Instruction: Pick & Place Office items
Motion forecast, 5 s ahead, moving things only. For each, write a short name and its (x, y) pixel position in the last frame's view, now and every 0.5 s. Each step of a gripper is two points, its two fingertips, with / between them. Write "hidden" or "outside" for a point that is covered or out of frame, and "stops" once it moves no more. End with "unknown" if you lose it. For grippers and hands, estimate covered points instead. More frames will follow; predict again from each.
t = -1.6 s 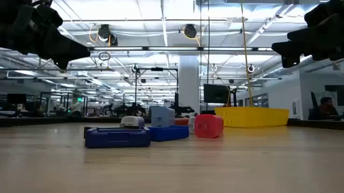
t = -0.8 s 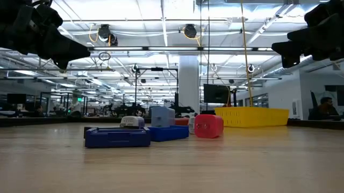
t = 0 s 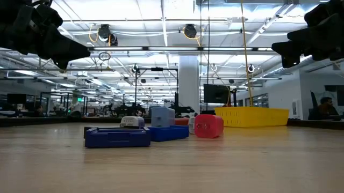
flat black case: (111, 133) (111, 133) (111, 133) (111, 133) (111, 133) (111, 133) (111, 133) (116, 133) (135, 102) (164, 51) (189, 31)
robot's left gripper: (90, 55)/(87, 51) (90, 55)/(87, 51) (91, 54)/(88, 50) (93, 20)/(91, 15) (112, 37)/(113, 31) (141, 61)/(142, 49) (128, 97)/(129, 85) (114, 137)/(120, 138) (120, 137)/(124, 139) (159, 66)/(163, 62) (189, 27)/(193, 27)
robot's right gripper: (288, 49)/(274, 58) (288, 49)/(274, 58) (288, 49)/(274, 58) (288, 49)/(274, 58) (288, 49)/(274, 58) (288, 49)/(274, 58) (288, 49)/(274, 58) (288, 49)/(274, 58) (288, 49)/(274, 58) (288, 48)/(274, 58) (286, 39)/(273, 51)

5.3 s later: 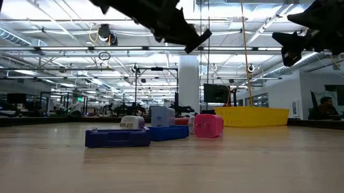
flat black case: (198, 41) (200, 27) (200, 17) (197, 23) (197, 24) (197, 22) (197, 23) (198, 23) (210, 33) (225, 50) (248, 78)
robot's left gripper: (198, 43)/(201, 41) (201, 31)/(203, 25) (201, 20)/(203, 14) (198, 28)/(200, 24) (197, 26)/(199, 22) (199, 23)/(200, 19) (199, 25)/(200, 20) (198, 28)/(201, 21) (186, 33)/(189, 27) (151, 43)/(152, 39) (138, 42)/(141, 38)
robot's right gripper: (284, 31)/(272, 46) (264, 27)/(261, 35) (238, 26)/(239, 34) (211, 12)/(209, 23) (202, 14)/(200, 24) (201, 14)/(199, 24) (200, 12)/(198, 20) (201, 14)/(199, 20) (209, 18)/(208, 24) (222, 51)/(226, 52) (247, 75)/(252, 75)

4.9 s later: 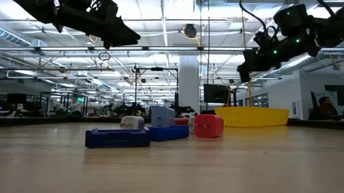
flat black case: (244, 73) (266, 95) (265, 100) (265, 104) (264, 106) hidden hidden hidden hidden hidden hidden
robot's left gripper: (138, 42)/(141, 38) (138, 43)/(141, 38) (138, 43)/(141, 38) (138, 43)/(141, 38) (138, 42)/(141, 38) (138, 42)/(141, 38) (138, 42)/(141, 38) (138, 43)/(141, 38) (143, 38)/(143, 29) (145, 48)/(141, 40) (132, 95)/(125, 77)
robot's right gripper: (242, 71)/(247, 72) (261, 92)/(267, 92) (261, 99)/(268, 99) (261, 101)/(268, 100) (260, 100)/(268, 99) (257, 98)/(267, 98) (239, 85)/(245, 89) (234, 70)/(234, 78) (232, 56)/(229, 65) (231, 53)/(228, 62) (231, 51)/(227, 60)

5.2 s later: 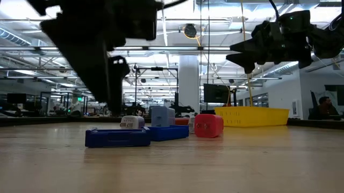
navy blue plastic case: (118, 138) (118, 138) (118, 138) (140, 93) (178, 28) (200, 22) (206, 14) (205, 12) (205, 11) (205, 12) (213, 26)
bright blue plastic case: (167, 133) (167, 133) (167, 133) (175, 132) stops
robot's left gripper: (121, 116)/(108, 106) (115, 146)/(108, 149) (107, 145)/(101, 153) (132, 101)/(133, 101) (172, 37)/(176, 34) (203, 33)/(206, 27) (204, 22)/(207, 16) (205, 21)/(208, 15) (205, 22)/(208, 14) (205, 23)/(208, 14) (183, 27)/(188, 16)
robot's right gripper: (231, 47)/(227, 57) (230, 45)/(227, 54) (231, 41)/(226, 51) (231, 41)/(226, 51) (232, 37)/(226, 47) (227, 43)/(222, 49) (227, 7)/(219, 22) (210, 0)/(205, 13) (204, 2)/(201, 11) (204, 4)/(201, 11) (210, 21)/(210, 26)

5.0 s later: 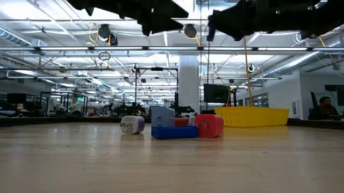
navy blue plastic case: (213, 26) (239, 60) (263, 85) (267, 98) (271, 112) (273, 120) stops
white and purple charger: (132, 125) (132, 125) (132, 125) (132, 125) (132, 125) (132, 125) (132, 125) (132, 125) (133, 124) (134, 123) (141, 112)
robot's left gripper: (183, 27)/(188, 16) (165, 46)/(173, 40) (163, 52)/(171, 45) (163, 52)/(171, 44) (163, 52)/(171, 44) (163, 52)/(171, 44) (163, 52)/(171, 44) (160, 68)/(168, 61) (131, 102)/(145, 97) (125, 131)/(139, 130) (133, 124)/(141, 125)
robot's right gripper: (210, 21)/(210, 26) (235, 58)/(238, 59) (258, 83)/(264, 82) (264, 92)/(272, 91) (266, 96)/(274, 94) (261, 94)/(271, 93) (241, 75)/(245, 80) (241, 63)/(241, 70) stops

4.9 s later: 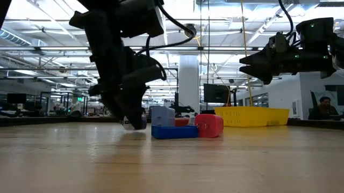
white and purple charger: (134, 122) (169, 74) (195, 34) (212, 13) (216, 5) (216, 4) (216, 3) (216, 2) (216, 1) (217, 9) (219, 19)
robot's left gripper: (131, 127)/(139, 128) (160, 81)/(167, 78) (195, 39)/(200, 35) (213, 13)/(218, 7) (218, 8)/(223, 2) (219, 6)/outside (219, 3)/outside (218, 3)/outside outside (214, 5)/outside outside
robot's right gripper: (241, 62)/(241, 69) (240, 55)/(239, 62) (239, 37)/(234, 45) (229, 9)/(220, 25) outside/(209, 5) outside/(209, 3) outside/(209, 3) outside/(206, 10) outside/(207, 7) (210, 2)/(207, 10) (215, 10)/(212, 17)

